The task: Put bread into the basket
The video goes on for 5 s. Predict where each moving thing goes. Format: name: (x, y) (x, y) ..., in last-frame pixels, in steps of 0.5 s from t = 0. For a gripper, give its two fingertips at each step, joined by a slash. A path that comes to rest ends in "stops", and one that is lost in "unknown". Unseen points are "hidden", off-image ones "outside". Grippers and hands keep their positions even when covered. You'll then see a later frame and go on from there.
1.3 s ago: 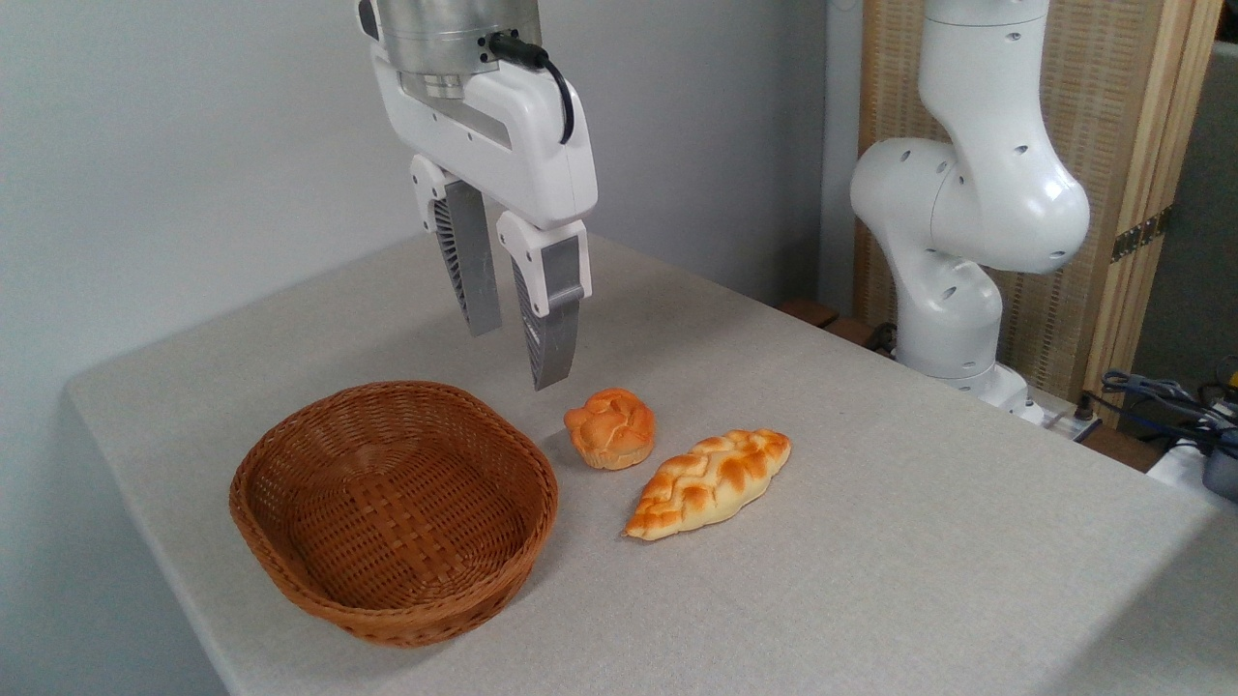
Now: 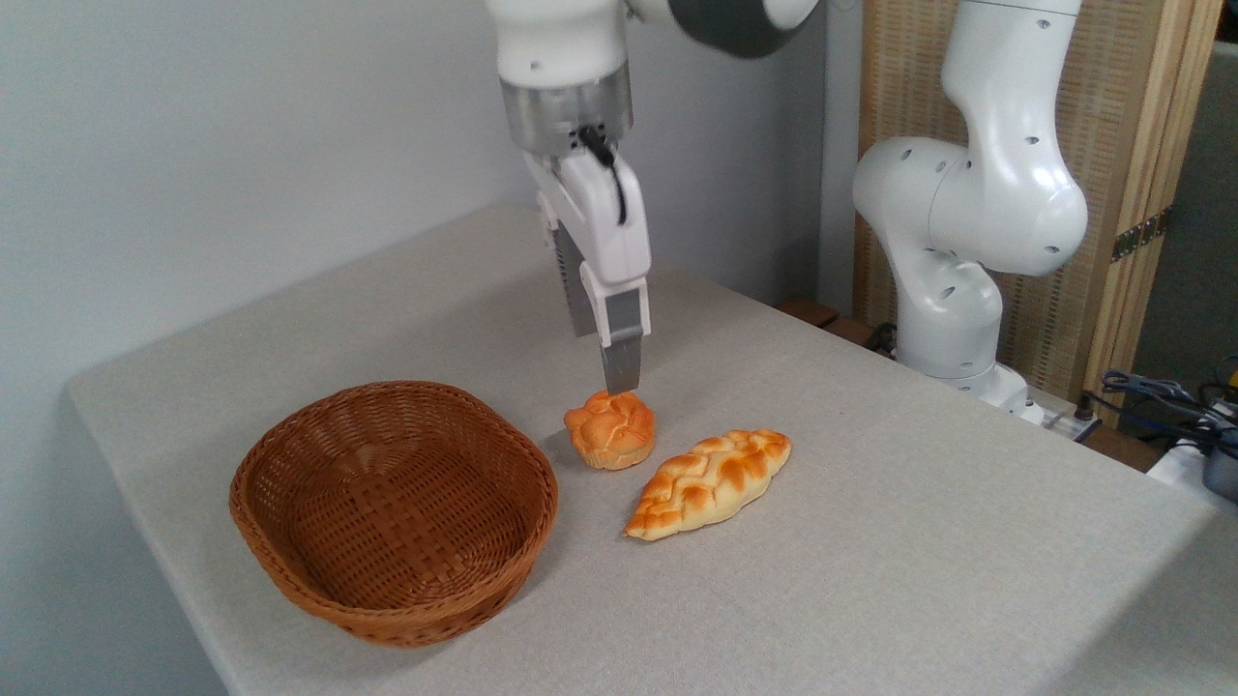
round bread roll: (611, 427) (609, 427) (608, 428) (609, 431) (611, 434) (575, 400) (503, 375) (375, 430) (345, 455) (338, 460) (337, 464)
robot gripper: (623, 391)/(590, 334) (610, 426)/(600, 368) (602, 444)/(606, 392) (605, 436)/(608, 402) (607, 429)/(609, 412) (570, 390)/(573, 377) (499, 362)/(502, 350) (376, 419)/(377, 406) (345, 445)/(347, 432) (337, 453)/(340, 413) (382, 438)/(369, 383)

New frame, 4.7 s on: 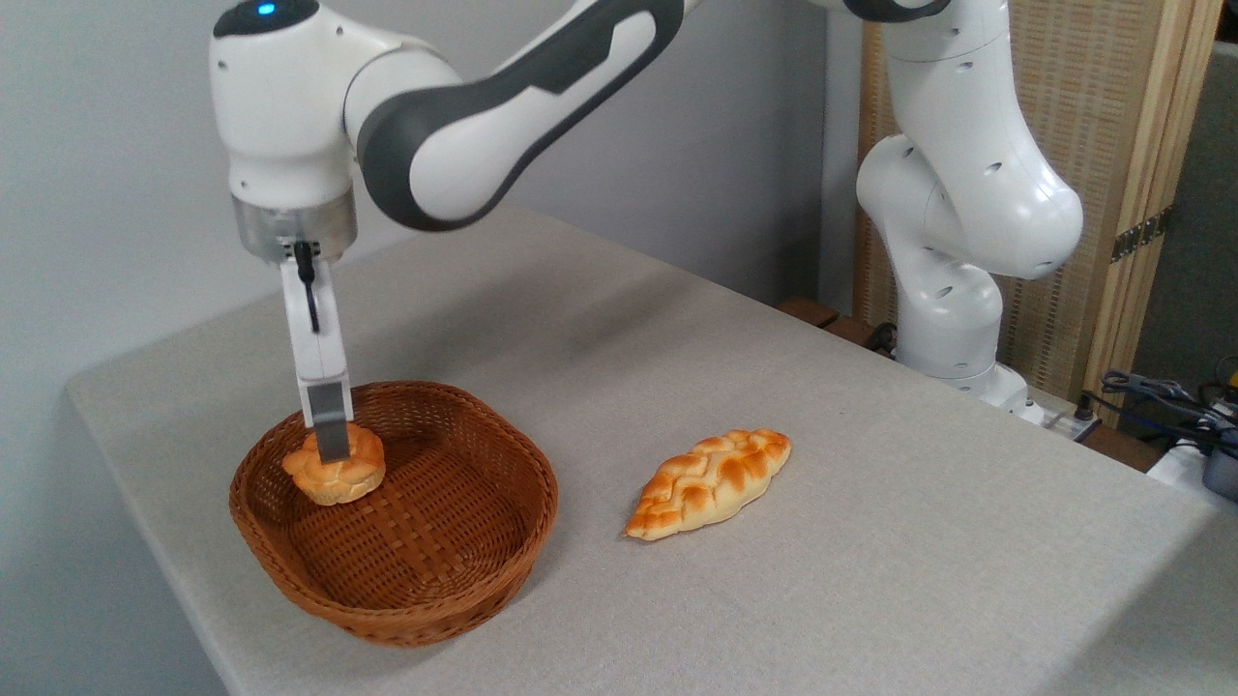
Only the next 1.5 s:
robot gripper: (335, 458)/(338, 400) (413, 424)/(390, 371) (491, 390)/(441, 342) (538, 369)/(472, 325)

